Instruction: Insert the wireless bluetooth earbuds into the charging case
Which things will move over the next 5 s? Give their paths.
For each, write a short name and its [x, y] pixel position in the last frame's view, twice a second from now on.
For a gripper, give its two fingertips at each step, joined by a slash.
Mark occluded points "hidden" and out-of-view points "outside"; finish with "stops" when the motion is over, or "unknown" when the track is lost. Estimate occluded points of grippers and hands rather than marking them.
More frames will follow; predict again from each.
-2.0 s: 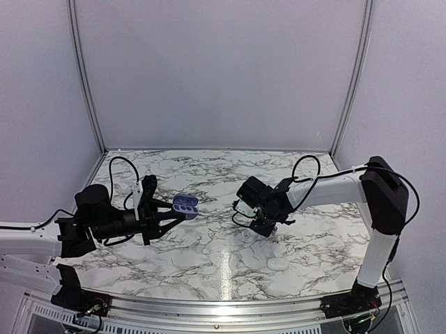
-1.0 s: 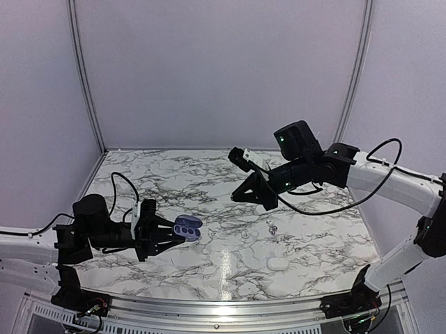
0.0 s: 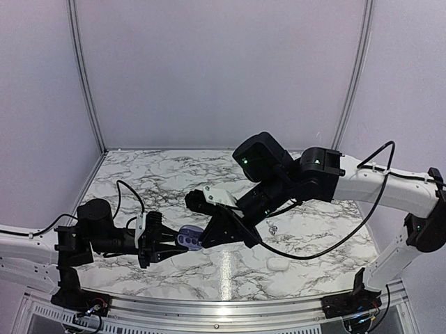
purple charging case: [190, 237] [190, 238] [190, 236] [189, 234] [188, 233] [187, 231] stops
shiny purple earbud: [200, 243] [199, 244] [198, 238] [197, 238] [195, 237] [193, 236] [192, 236] [191, 236] [190, 236] stops
robot's right gripper: [203, 245]/[203, 245] [201, 247]/[201, 246] [201, 240]/[201, 239] [200, 241]/[200, 241] [196, 238]/[196, 238] [196, 241]/[196, 241] [196, 239]/[196, 239] [194, 239]/[194, 239] [192, 237]/[192, 237] [191, 236]/[191, 236] [191, 234]/[191, 234]

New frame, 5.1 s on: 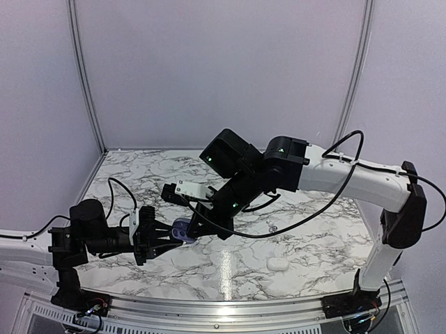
robot's right gripper: [191, 234]/[191, 233] [190, 236]/[191, 231] [189, 236]/[190, 228] [186, 233]/[187, 224] [182, 228]/[183, 218] [186, 211]/[187, 200] [203, 218]/[203, 209] [200, 224]/[200, 219] stops

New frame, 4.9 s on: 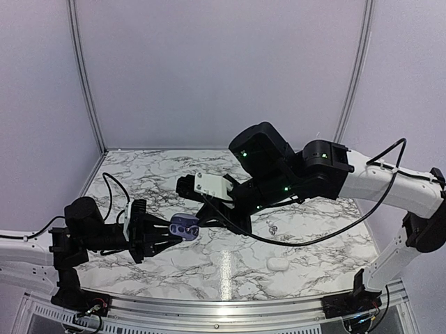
shiny purple earbud: [273, 230] [273, 230] [273, 230] [273, 230] [273, 230] [273, 230] [273, 230] [273, 230] [273, 230] [267, 232] [242, 239]
robot's right gripper: [199, 225]/[199, 220] [198, 228]/[198, 224] [197, 231]/[197, 228] [196, 232]/[196, 230] [221, 194]/[223, 185] [275, 215]/[279, 213] [272, 224]/[280, 220] [271, 227]/[278, 223] [274, 228]/[279, 225] [269, 230]/[271, 230] [245, 237]/[246, 236]

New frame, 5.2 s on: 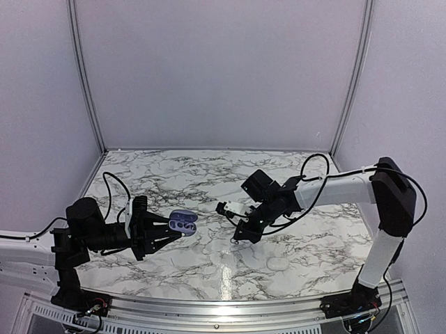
shiny purple earbud: [234, 241] [222, 250] [220, 254] [220, 254] [220, 254] [220, 253] [220, 251] [217, 249] stops
robot's right gripper: [235, 239]/[236, 238] [224, 246]/[224, 245] [219, 251]/[220, 240] [228, 260]/[231, 245] [226, 256]/[230, 244] [231, 247]/[236, 236] [222, 252]/[223, 245] [221, 257]/[222, 250] [217, 253]/[218, 246] [214, 250]/[216, 241] [222, 240]/[225, 231]

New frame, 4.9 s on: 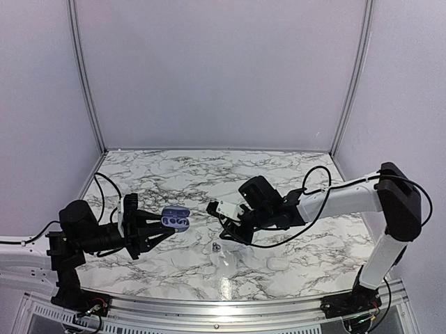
shiny purple earbud: [216, 247] [215, 243] [214, 239] stops
robot's right gripper: [221, 237]/[224, 229] [220, 255]/[224, 241] [209, 243]/[214, 230] [213, 234]/[219, 223] [207, 228]/[213, 217] [210, 235]/[214, 225] [216, 243]/[220, 234] [219, 242]/[223, 233] [214, 239]/[220, 228] [215, 239]/[219, 228] [212, 242]/[216, 231]

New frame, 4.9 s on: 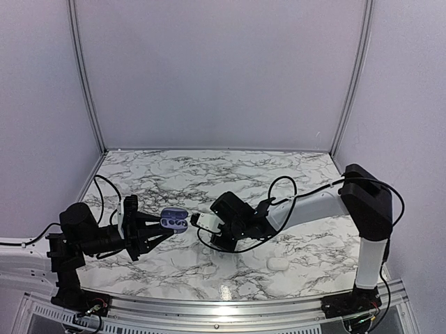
shiny purple earbud: [213, 238] hidden hidden hidden hidden hidden [218, 223] [218, 224] [218, 225] [218, 226] hidden
robot's right gripper: [213, 242]/[217, 232] [211, 238]/[215, 229] [214, 235]/[218, 226] [219, 229]/[221, 224] [220, 224]/[220, 224] [217, 226]/[220, 217] [228, 223]/[231, 213] [215, 207]/[218, 199] [219, 220]/[222, 212] [226, 231]/[229, 223] [213, 236]/[220, 224]

